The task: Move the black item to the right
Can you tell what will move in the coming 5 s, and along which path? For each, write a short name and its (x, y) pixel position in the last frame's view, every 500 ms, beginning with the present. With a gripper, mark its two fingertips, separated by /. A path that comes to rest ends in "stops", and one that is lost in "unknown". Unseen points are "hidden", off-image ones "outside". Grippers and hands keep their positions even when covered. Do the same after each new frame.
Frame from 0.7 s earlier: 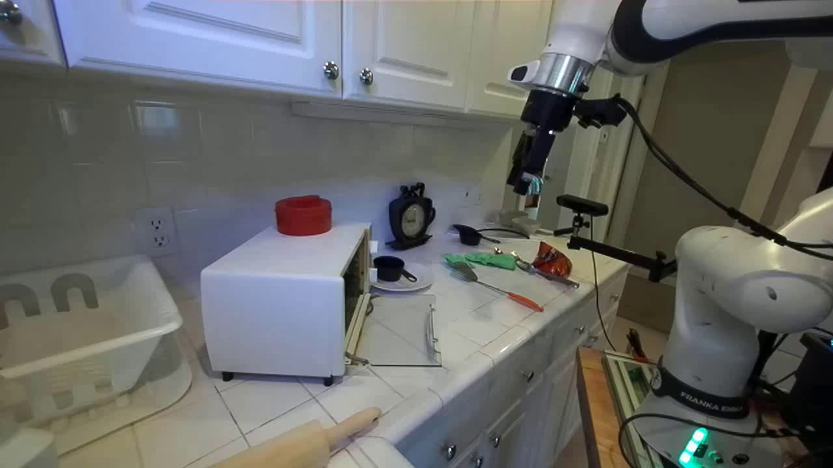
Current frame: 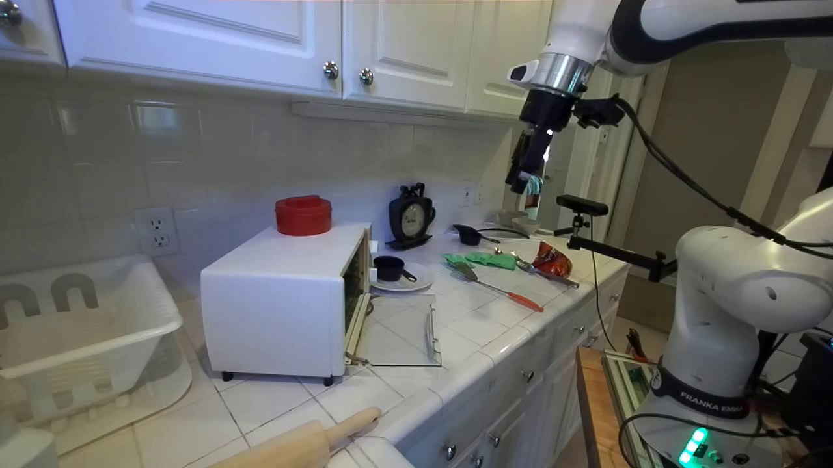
black measuring cup: (392, 269) (392, 269) (392, 269) (392, 269) (392, 269) (392, 269) (392, 269) (392, 269) (391, 268) (396, 257) (413, 235)
gripper: (510, 184)/(514, 192) (466, 191)/(453, 196) (439, 211)/(421, 218) (430, 222)/(409, 226) (431, 232)/(409, 237) (426, 256)/(403, 262) (420, 266)/(396, 271) (416, 272)/(396, 276) (408, 277)/(401, 279) (408, 268)/(401, 269) (427, 238)/(420, 238)

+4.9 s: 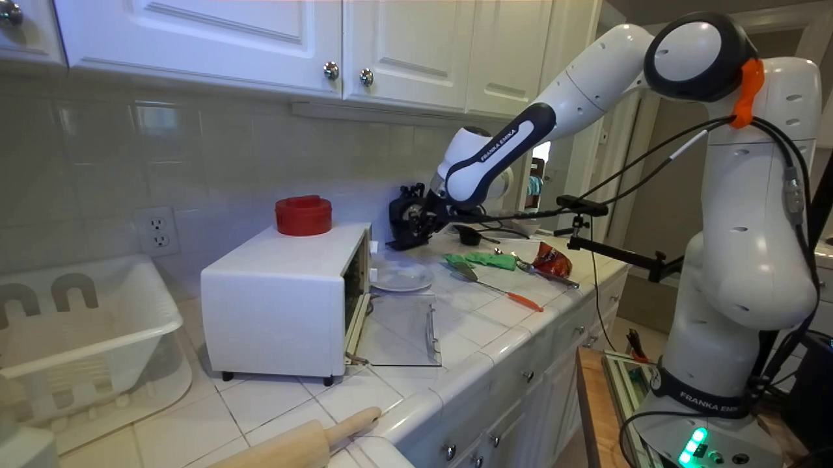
black measuring cup: (407, 235) (428, 234) (449, 233) (454, 234) (450, 235) (447, 238) (444, 240) stops
gripper: (421, 241)/(414, 241) (442, 239)/(435, 237) (457, 242)/(450, 239) (459, 235)/(453, 232) (449, 236)/(443, 233) (444, 242)/(438, 239) (442, 245)/(436, 242) (438, 246)/(432, 243) (441, 245)/(422, 239) (433, 224)/(408, 219) (429, 230)/(403, 228)

